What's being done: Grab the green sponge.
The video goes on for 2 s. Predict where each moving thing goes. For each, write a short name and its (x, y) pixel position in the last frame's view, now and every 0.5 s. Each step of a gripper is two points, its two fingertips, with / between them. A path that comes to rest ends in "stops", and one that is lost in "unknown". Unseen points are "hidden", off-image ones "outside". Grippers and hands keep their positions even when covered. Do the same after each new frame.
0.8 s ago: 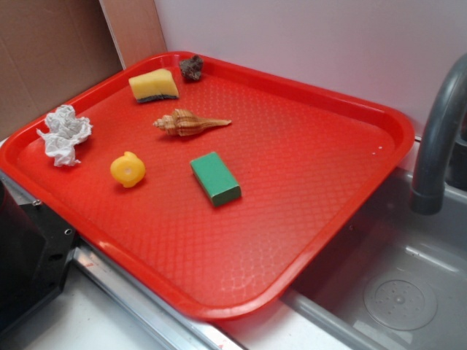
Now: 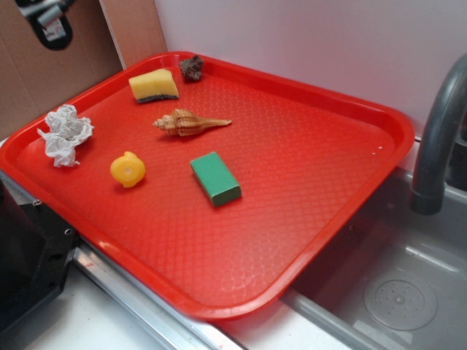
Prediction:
robot's right gripper: (46, 22)/(64, 38) (107, 61)/(119, 82) (142, 50)/(156, 71) (160, 56)/(175, 78) (156, 89)/(168, 110)

